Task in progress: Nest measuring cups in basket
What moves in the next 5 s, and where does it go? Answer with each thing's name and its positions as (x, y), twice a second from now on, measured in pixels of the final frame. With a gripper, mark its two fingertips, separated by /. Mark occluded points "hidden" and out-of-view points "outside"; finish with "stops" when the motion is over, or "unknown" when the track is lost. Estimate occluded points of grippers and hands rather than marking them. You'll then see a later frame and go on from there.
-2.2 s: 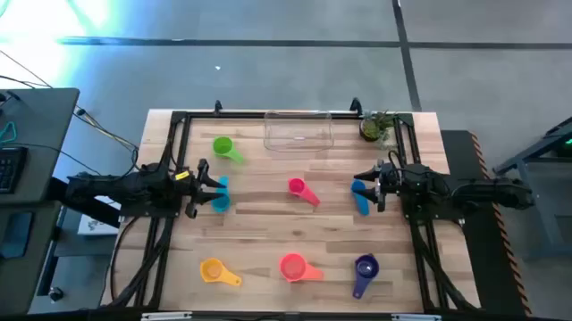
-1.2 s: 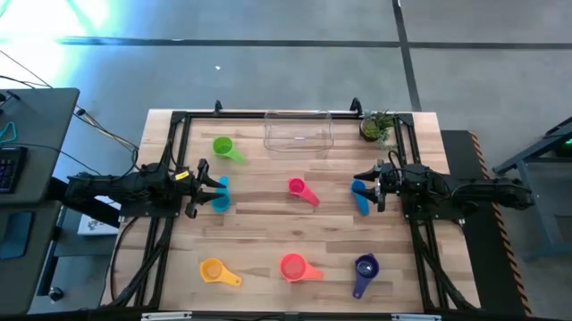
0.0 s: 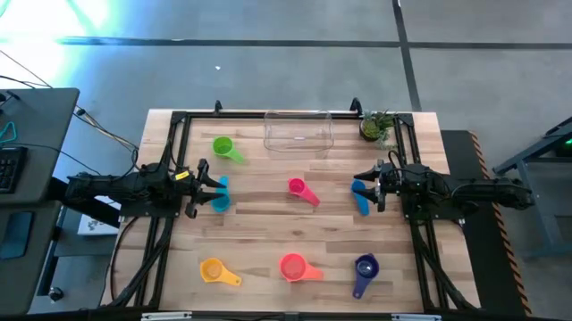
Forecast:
robot's left gripper: (226, 189)/(225, 196) (226, 188)/(225, 195) (224, 173)/(224, 179) (221, 150)/(224, 155) (215, 154)/(218, 159) (215, 151)/(218, 157) (217, 152)/(218, 162) (221, 151)/(220, 161) (224, 153)/(224, 163) (225, 157)/(225, 160) (224, 160)/(224, 161)

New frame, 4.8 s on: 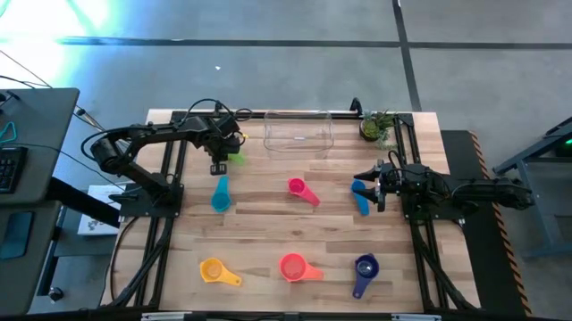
green measuring cup: (229, 152) (233, 157) (237, 167) (244, 197) (256, 221) (276, 240) (294, 254) (298, 265) (299, 268) stops
robot's left gripper: (225, 158)/(225, 159) (226, 164)/(226, 165) (233, 173)/(233, 174) (238, 201)/(238, 202) (247, 229)/(247, 230) (272, 248)/(272, 249) (284, 260)/(284, 260) (290, 274)/(290, 274) (292, 281)/(292, 281) (294, 278)/(294, 278) (295, 275)/(295, 276)

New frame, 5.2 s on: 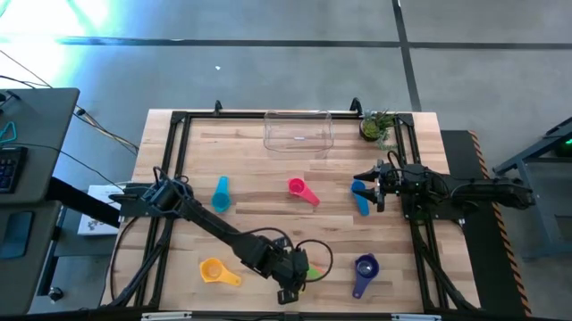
robot's left gripper: (295, 274)/(296, 276) (295, 272)/(296, 276) (296, 293)/(296, 296) (294, 295)/(293, 299) (292, 264)/(291, 267) (301, 218)/(300, 221) (283, 190)/(283, 193) (262, 182)/(263, 185) (240, 171)/(240, 175) (222, 166)/(223, 170) (222, 166)/(222, 170)
robot's right gripper: (352, 190)/(353, 178) (352, 190)/(353, 178) (352, 190)/(353, 178) (352, 190)/(353, 178) (352, 190)/(353, 178) (352, 190)/(353, 178) (352, 189)/(353, 177) (362, 174)/(358, 166) (360, 175)/(357, 165) (321, 222)/(324, 212) (298, 263)/(305, 251)

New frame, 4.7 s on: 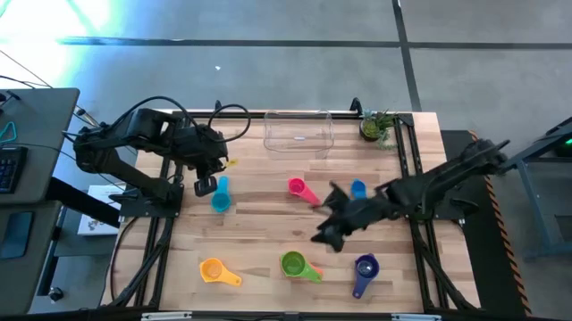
robot's left gripper: (222, 166)/(222, 170) (222, 166)/(222, 170) (222, 166)/(222, 170) (222, 166)/(222, 170) (222, 166)/(222, 170) (222, 166)/(223, 170) (222, 166)/(223, 170) (222, 166)/(223, 170) (222, 167)/(223, 170) (218, 185)/(219, 188) (206, 211)/(207, 214)
robot's right gripper: (310, 241)/(316, 231) (295, 274)/(303, 261) (296, 291)/(307, 279) (298, 302)/(309, 290) (298, 300)/(310, 290) (300, 293)/(313, 284) (301, 289)/(314, 281) (299, 289)/(312, 280) (294, 287)/(306, 277) (277, 265)/(285, 251) (282, 242)/(288, 226)

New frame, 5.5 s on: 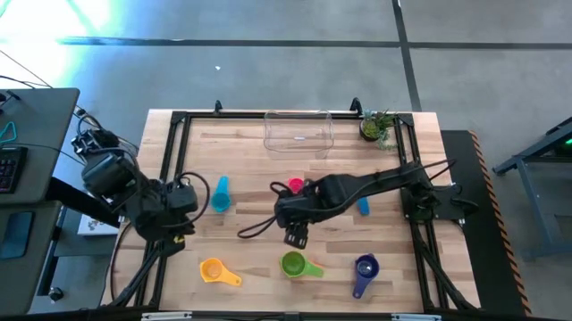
robot's left gripper: (193, 228)/(194, 232) (188, 234)/(188, 238) (189, 233)/(188, 237) (196, 226)/(195, 230) (201, 219)/(201, 223) (204, 215)/(203, 219) stops
robot's right gripper: (291, 226)/(297, 208) (310, 210)/(319, 193) (317, 217)/(329, 203) (315, 245)/(330, 234) (317, 269)/(333, 260) (334, 286)/(351, 279) (348, 289)/(365, 284) (340, 269)/(356, 261) (356, 250)/(372, 244) (348, 261)/(364, 258) (346, 269)/(362, 266)

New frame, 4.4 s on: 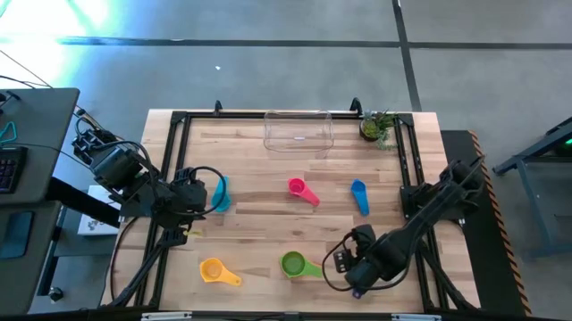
purple measuring cup: (366, 275) hidden hidden (366, 275) (366, 275) (366, 275) hidden (327, 249) (309, 252) (300, 261) (300, 266)
robot's left gripper: (205, 214)/(205, 218) (206, 212)/(206, 216) (206, 212)/(206, 216) (206, 212)/(206, 216) (206, 212)/(205, 216) (206, 212)/(205, 216) (206, 212)/(206, 216) (211, 203)/(212, 207) (215, 194)/(217, 197) (217, 188)/(219, 190) (218, 187)/(220, 189)
robot's right gripper: (348, 259)/(364, 256) (346, 268)/(362, 266) (349, 272)/(364, 269) (351, 269)/(359, 268) (352, 269)/(359, 268) (357, 271)/(358, 271) (351, 270)/(352, 269) (328, 254)/(328, 254) (302, 257)/(302, 257) (300, 269)/(300, 269) (301, 274)/(301, 274)

